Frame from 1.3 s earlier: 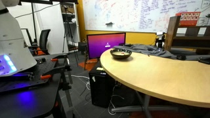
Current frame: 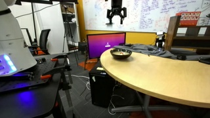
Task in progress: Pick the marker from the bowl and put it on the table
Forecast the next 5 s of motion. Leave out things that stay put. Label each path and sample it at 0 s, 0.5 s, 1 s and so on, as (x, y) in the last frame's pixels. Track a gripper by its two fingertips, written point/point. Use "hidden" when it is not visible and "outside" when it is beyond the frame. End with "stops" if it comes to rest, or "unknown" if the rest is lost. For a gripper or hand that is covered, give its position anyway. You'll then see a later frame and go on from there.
white marker with red and yellow label: (123, 53) (123, 53) (123, 53) (123, 53) (123, 53) (123, 53) (124, 53) (127, 51) (130, 51) (130, 62) (129, 67)
gripper: (121, 24)/(111, 25) (120, 25)/(109, 26) (121, 27)/(111, 29) (124, 40)/(114, 41) (126, 49)/(117, 48) (125, 53)/(116, 51) (123, 57)/(118, 56) (126, 51)/(123, 51) (133, 52)/(129, 52) (133, 63)/(129, 63) (128, 69)/(124, 69)

